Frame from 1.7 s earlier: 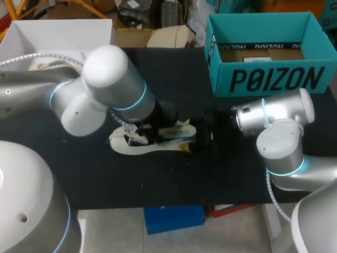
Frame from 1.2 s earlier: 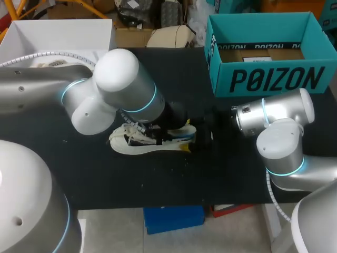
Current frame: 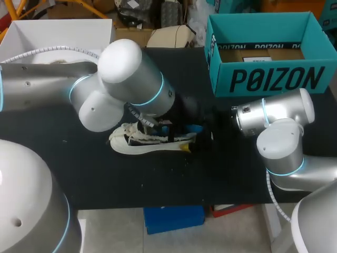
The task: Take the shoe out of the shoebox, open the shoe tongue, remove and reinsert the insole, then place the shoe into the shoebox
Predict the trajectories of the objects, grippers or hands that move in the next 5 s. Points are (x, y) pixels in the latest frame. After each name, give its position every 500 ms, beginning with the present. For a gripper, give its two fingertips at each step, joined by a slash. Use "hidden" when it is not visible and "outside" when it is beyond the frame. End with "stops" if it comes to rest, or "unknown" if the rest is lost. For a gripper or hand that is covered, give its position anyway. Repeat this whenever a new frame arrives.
blue and white insole: (166, 132) (183, 103) (182, 88) (187, 81) (201, 66) (210, 55) (215, 52) (212, 54) (209, 56) stops
robot's left gripper: (189, 130)/(189, 132) (205, 99)/(205, 102) (199, 75)/(199, 77) (202, 63)/(203, 65) (208, 35)/(208, 36) (216, 15)/(216, 16) (216, 14)/(216, 15) (210, 17)/(210, 18) stops
robot's right gripper: (179, 147)/(181, 129) (179, 147)/(181, 129) (179, 146)/(181, 129) (179, 147)/(181, 129) (179, 147)/(181, 129) (179, 147)/(181, 129) (179, 146)/(181, 129) (180, 147)/(181, 127) (197, 132)/(192, 112) (204, 126)/(195, 107) (196, 131)/(189, 110)

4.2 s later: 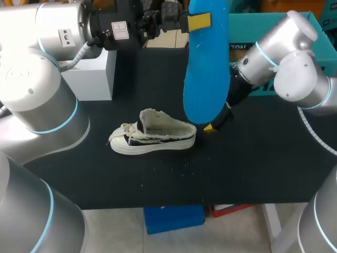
robot's right gripper: (204, 130)/(196, 111) (200, 127)/(192, 107) (193, 131)/(186, 111) (185, 132)/(178, 111) (181, 134)/(175, 113) (181, 131)/(178, 109) (185, 133)/(185, 110) (191, 134)/(189, 112) (194, 137)/(191, 116) (197, 126)/(191, 104) (185, 118)/(177, 98)

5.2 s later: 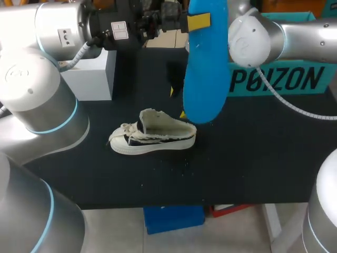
canvas sneaker: (153, 135) (153, 135) (153, 135) (153, 135) (153, 134) (159, 125) (169, 112) (174, 107) (173, 116) (171, 123) (171, 126)
robot's right gripper: (181, 117)/(173, 99) (170, 121)/(163, 103) (164, 127)/(158, 109) (163, 129)/(157, 113) (160, 122)/(159, 120) (165, 113)/(165, 112) (181, 93)/(181, 92) (181, 98)/(181, 97) (179, 109)/(180, 109) (177, 121)/(178, 120) (175, 126)/(180, 125)

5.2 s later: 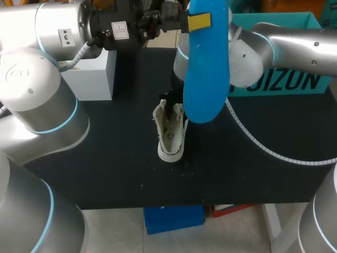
blue and white insole: (207, 57) (207, 57) (207, 57) (207, 57) (198, 61) (190, 65) (191, 83) (189, 99) (187, 112) (187, 126) (184, 135)
robot's left gripper: (210, 17)/(209, 18) (210, 17)/(209, 18) (210, 17)/(209, 18) (210, 17)/(209, 18) (211, 30)/(211, 32) (204, 45)/(205, 48) (209, 69)/(209, 72) (193, 99)/(192, 102) (193, 113)/(192, 116) (192, 138)/(191, 141) (190, 154)/(190, 156)
robot's right gripper: (170, 119)/(182, 119) (172, 101)/(195, 107) (179, 99)/(196, 109) (184, 91)/(194, 106) (188, 89)/(195, 104) stops

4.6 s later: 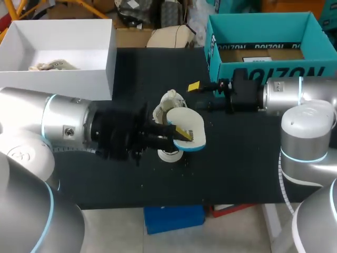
blue and white insole: (186, 129) (183, 137) (176, 144) (169, 137) (162, 126) (161, 120) (163, 117) (166, 114) stops
robot's left gripper: (191, 139)/(190, 142) (188, 158)/(188, 160) (179, 170)/(178, 171) (175, 173)/(175, 174) (164, 157)/(164, 158) (166, 139)/(166, 140) stops
robot's right gripper: (188, 89)/(195, 104) (189, 89)/(195, 104) (189, 89)/(195, 104) (189, 89)/(195, 104) (188, 89)/(195, 104) (188, 89)/(195, 104) (188, 89)/(195, 104) (186, 93)/(189, 108) (176, 101)/(179, 111) (166, 110)/(169, 118) (162, 106)/(165, 114)

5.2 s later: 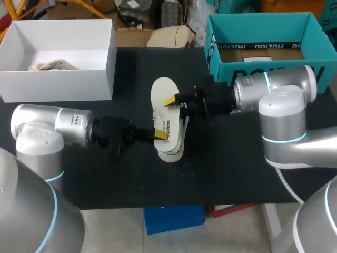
robot's left gripper: (167, 138)/(167, 139) (167, 138)/(167, 139) (165, 130)/(163, 135) (164, 121)/(148, 138) (168, 118)/(145, 134) (174, 119)/(146, 129) (181, 117)/(150, 124) (188, 114)/(157, 117) (184, 95)/(154, 97) (177, 77)/(148, 79) (177, 70)/(149, 73)

